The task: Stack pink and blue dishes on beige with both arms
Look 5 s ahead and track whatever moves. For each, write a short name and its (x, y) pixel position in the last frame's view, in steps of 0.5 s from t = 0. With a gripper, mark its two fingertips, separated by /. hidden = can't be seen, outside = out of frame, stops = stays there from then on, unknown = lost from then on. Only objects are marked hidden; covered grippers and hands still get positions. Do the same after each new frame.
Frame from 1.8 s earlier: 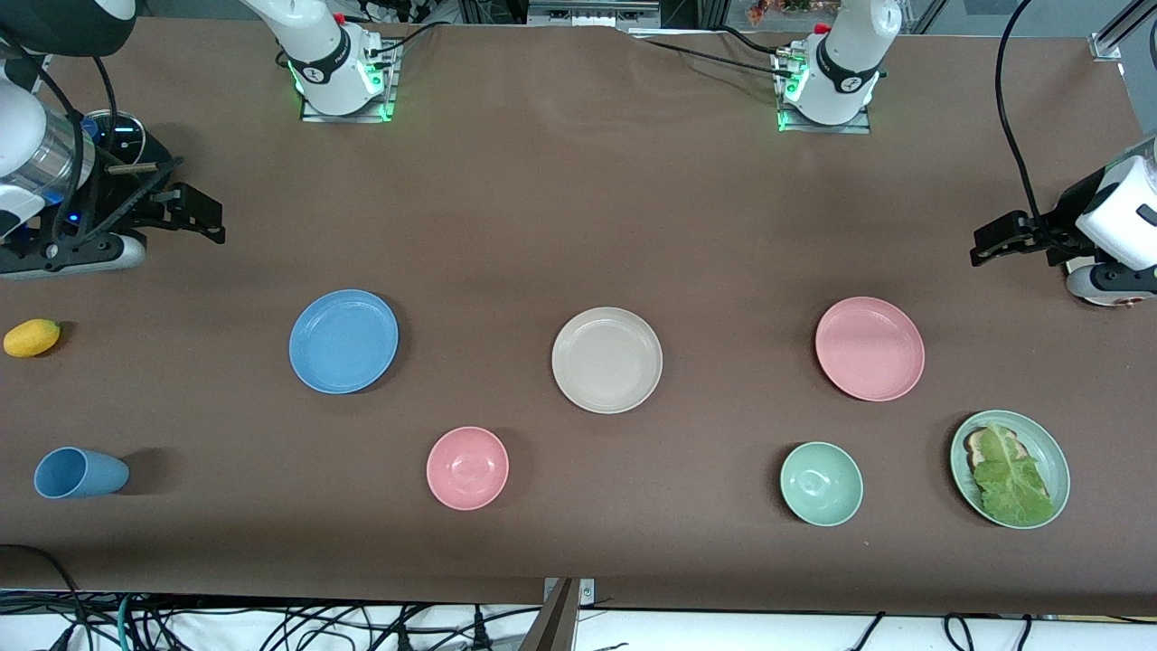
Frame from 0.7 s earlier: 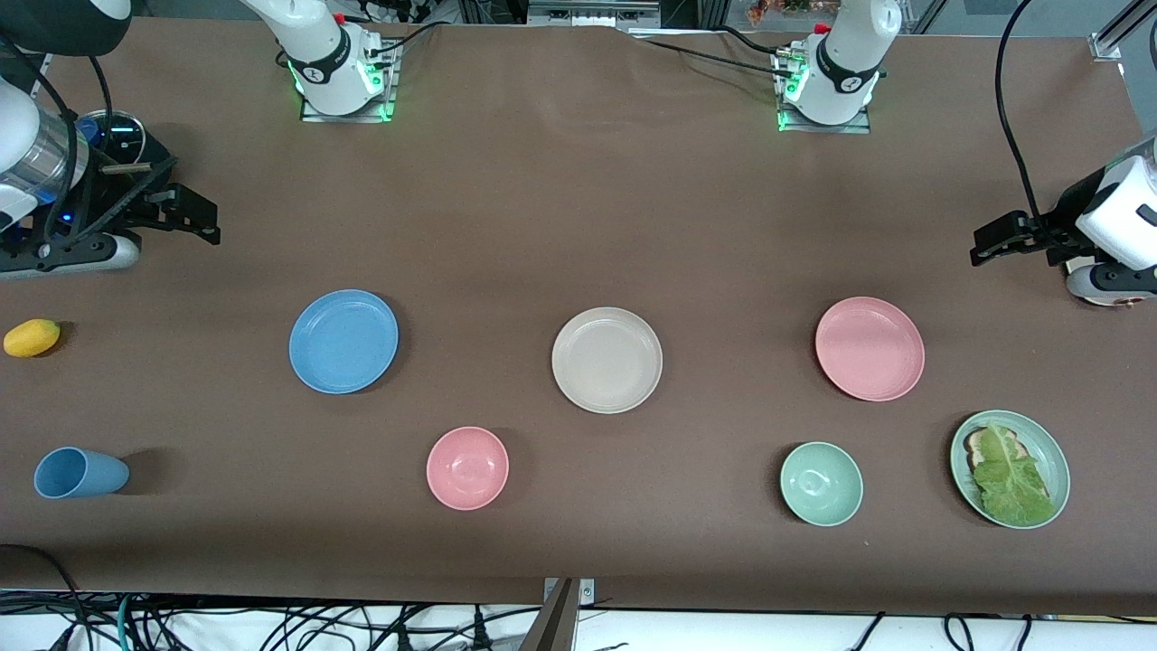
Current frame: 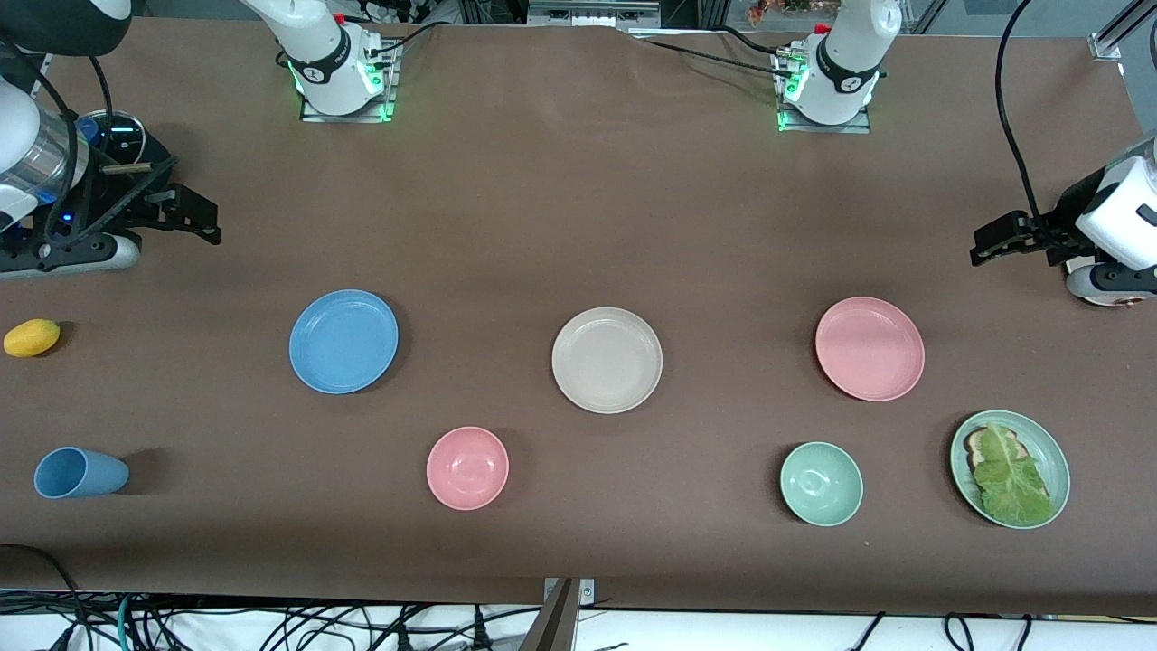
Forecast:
robot's left gripper: (975, 258)/(1045, 258) (977, 258)/(1047, 258) (982, 258)/(1052, 258) (977, 259)/(1046, 259) (969, 265)/(1038, 265) (963, 274)/(1030, 274) (921, 324)/(979, 323) (925, 373)/(977, 368) (915, 364)/(962, 362) (902, 361)/(930, 361) (915, 364)/(920, 364)
robot's right gripper: (142, 246)/(214, 239) (142, 247)/(214, 239) (140, 248)/(212, 239) (140, 248)/(212, 240) (139, 248)/(212, 240) (132, 254)/(205, 247) (126, 261)/(198, 256) (132, 288)/(201, 283) (132, 297)/(199, 295) (180, 329)/(242, 325) (216, 363)/(273, 359)

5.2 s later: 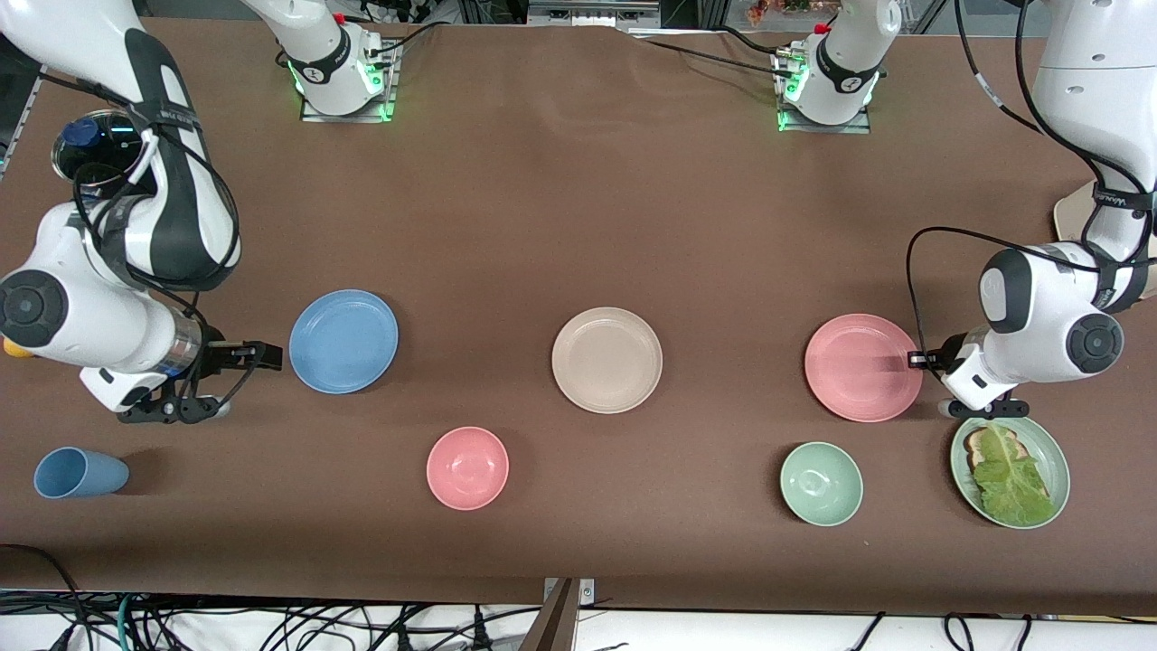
pink plate: (864, 367) (812, 374) (722, 368) (638, 358) (620, 357) (610, 358) stops
blue plate: (344, 342) (344, 342) (344, 342) (344, 342) (344, 342) (344, 346) (379, 341) (426, 333) (488, 325) (595, 320) (618, 318)
robot's left gripper: (912, 363)/(916, 363) (865, 361)/(868, 360) (769, 348)/(772, 347) (687, 336)/(690, 336) (666, 335)/(674, 333) (671, 362)/(709, 350) (736, 373)/(784, 361) (824, 369)/(874, 359) (882, 346)/(939, 334) (933, 321)/(995, 308) (960, 263)/(1025, 250)
robot's right gripper: (220, 367)/(276, 364) (241, 373)/(292, 371) (261, 359)/(309, 358) (271, 350)/(316, 348) (281, 350)/(308, 349) (291, 351)/(295, 351) (282, 350)/(284, 350) (313, 351)/(316, 350) (427, 325)/(430, 325) (533, 310)/(535, 310) (563, 308)/(565, 308)

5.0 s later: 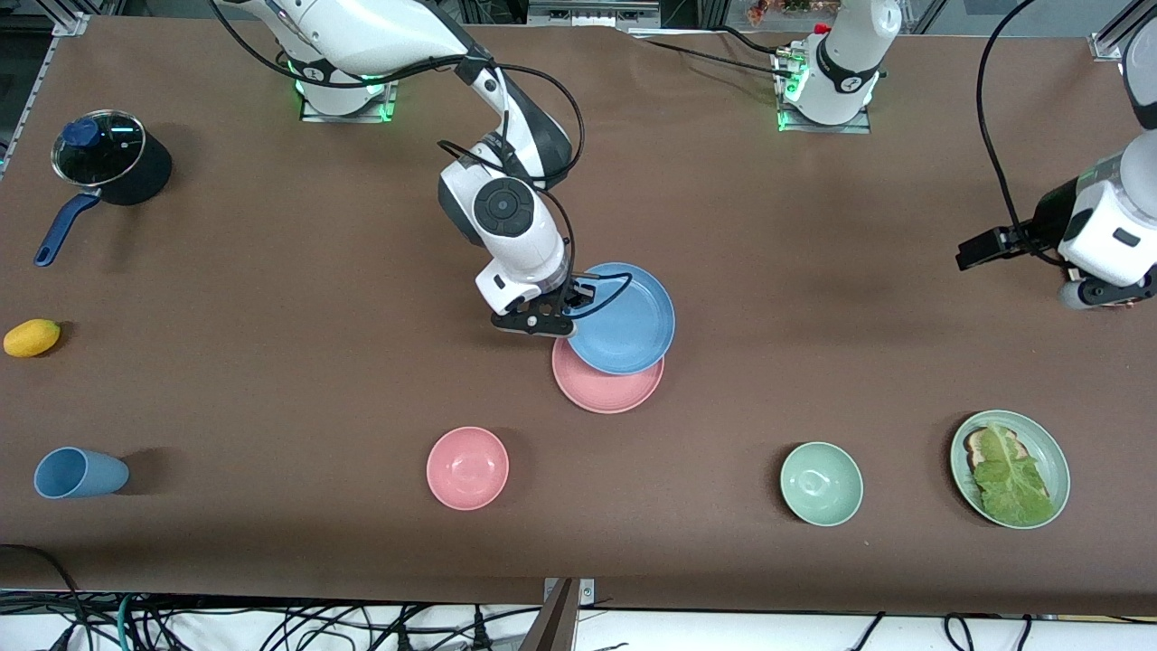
blue plate: (618, 318) (617, 329) (615, 339) (616, 343) (614, 350) stops
robot's left gripper: (961, 262)/(1025, 248) (966, 234)/(1034, 227) (964, 225)/(1033, 227) (967, 223)/(1036, 226) (980, 224)/(1050, 226) (982, 224)/(1053, 226) stops
robot's right gripper: (563, 308)/(565, 308) (559, 316)/(562, 316) (560, 329)/(563, 329) (562, 335)/(564, 335) (556, 337)/(571, 338) (538, 348)/(566, 348) (456, 355)/(507, 354) (328, 348)/(389, 352) (234, 272)/(302, 274) (112, 209)/(182, 208) (118, 209)/(189, 208)

